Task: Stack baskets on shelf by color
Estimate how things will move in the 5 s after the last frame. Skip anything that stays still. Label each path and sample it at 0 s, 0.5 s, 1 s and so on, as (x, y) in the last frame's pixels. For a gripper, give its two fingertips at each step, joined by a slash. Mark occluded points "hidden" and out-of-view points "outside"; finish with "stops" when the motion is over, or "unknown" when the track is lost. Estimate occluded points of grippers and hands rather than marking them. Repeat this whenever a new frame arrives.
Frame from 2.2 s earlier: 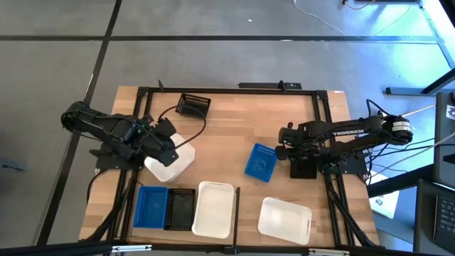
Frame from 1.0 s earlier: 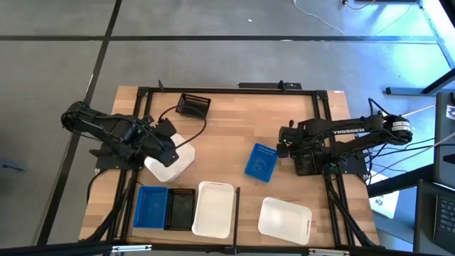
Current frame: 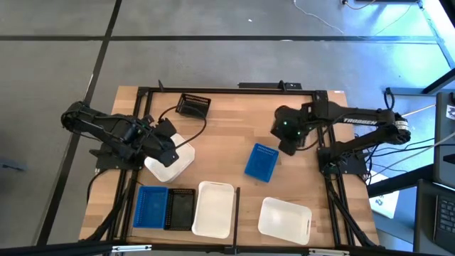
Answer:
black mesh basket: (288, 128) (245, 125) (226, 136) (222, 144) (221, 146) (221, 147) (221, 147) (221, 147) (221, 147) (221, 147) (229, 151)
robot's left gripper: (171, 139)/(173, 141) (171, 139)/(173, 141) (171, 139)/(173, 141) (171, 139)/(173, 141) (171, 133)/(174, 135) (174, 120)/(176, 121) (195, 124)/(197, 125) (207, 138)/(209, 140) (212, 138)/(214, 140) stops
robot's right gripper: (285, 139)/(285, 138) (255, 134)/(255, 133) (236, 143)/(236, 143) (234, 152)/(232, 150) (229, 145)/(226, 142) (244, 145)/(242, 142) (252, 139)/(250, 135) (258, 136)/(256, 131) stops

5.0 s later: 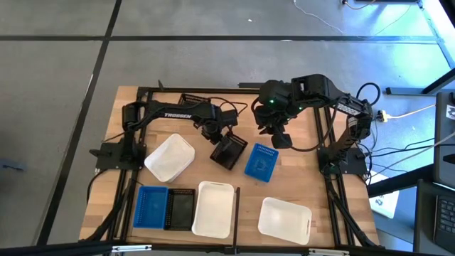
black mesh basket: (229, 151) (230, 151) (231, 151) (230, 151) (229, 152) (225, 151) (209, 147) (190, 151) (184, 174) (181, 194) (181, 203)
robot's left gripper: (214, 140)/(215, 142) (217, 144)/(218, 145) (219, 145)/(221, 147) (221, 146)/(222, 147) (220, 147)/(222, 148) (220, 147)/(221, 147) (205, 135)/(206, 135) (181, 147)/(181, 147) (169, 179)/(169, 179) (167, 197)/(167, 197) (167, 207)/(167, 207)
robot's right gripper: (260, 134)/(259, 130) (260, 134)/(259, 130) (260, 134)/(259, 130) (260, 134)/(259, 130) (260, 134)/(259, 130) (260, 134)/(259, 130) (260, 133)/(259, 128) (260, 118)/(260, 114) (259, 133)/(258, 129) (257, 137)/(256, 133) (257, 137)/(256, 133)

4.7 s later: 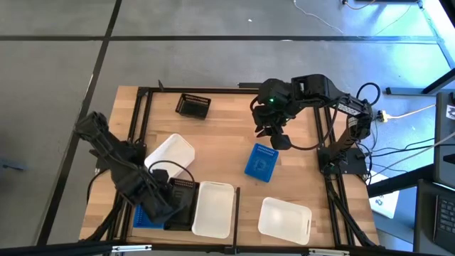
robot's left gripper: (168, 202)/(168, 202) (168, 207)/(168, 207) (168, 206)/(170, 206) (170, 204)/(173, 204) (166, 205)/(170, 206) (172, 184)/(176, 185) (172, 159)/(175, 160) (169, 135)/(171, 137) (157, 123)/(159, 125) stops
robot's right gripper: (257, 137)/(256, 133) (257, 137)/(256, 133) (257, 137)/(256, 133) (257, 137)/(256, 133) (257, 137)/(256, 133) (264, 143)/(263, 139) (284, 154)/(284, 150) (295, 185)/(296, 182) (280, 203)/(280, 199) stops

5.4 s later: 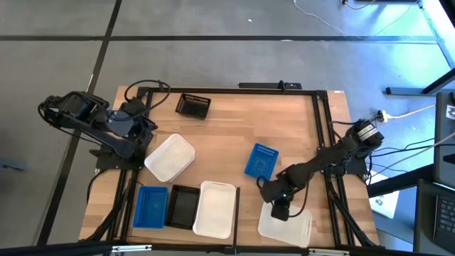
white plastic basket: (285, 223) (274, 217) (266, 192) (252, 174) (230, 162) (212, 179) (213, 189) (215, 195) (216, 200) (217, 202) (216, 206)
robot's left gripper: (157, 125)/(158, 127) (157, 126)/(158, 128) (157, 126)/(158, 129) (157, 129)/(158, 132) (164, 137)/(163, 141) (161, 140)/(160, 143) stops
robot's right gripper: (280, 207)/(280, 205) (277, 199)/(277, 199) (279, 177)/(279, 177) (267, 162)/(267, 162) (249, 156)/(249, 156) (224, 171)/(224, 171) (230, 183)/(230, 183) (229, 192)/(229, 192) (232, 193)/(232, 193) (233, 196)/(233, 196) (233, 200)/(233, 200)

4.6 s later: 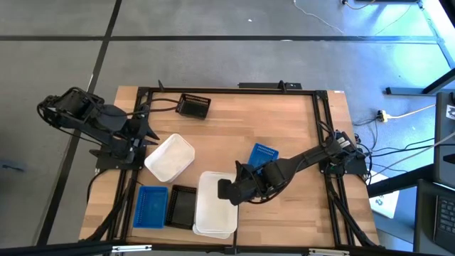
robot's right gripper: (233, 197)/(233, 197) (233, 201)/(233, 201) (231, 202)/(233, 202) (226, 201)/(229, 201) (225, 198)/(227, 198) (224, 196)/(226, 196) (226, 197)/(226, 197) (224, 196)/(227, 196) (224, 196)/(227, 197) (225, 198)/(227, 199) (227, 198)/(230, 198)

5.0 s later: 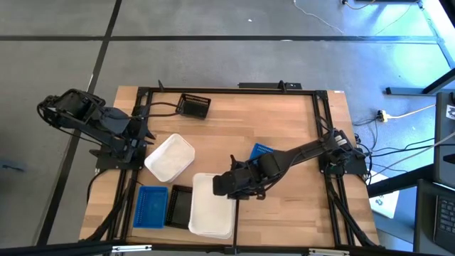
robot's right gripper: (227, 198)/(230, 198) (235, 200)/(237, 200) (231, 194)/(234, 195) (225, 174)/(227, 174) (218, 182)/(220, 181) (216, 183)/(217, 180) (216, 183)/(217, 180) (216, 185)/(216, 184) stops

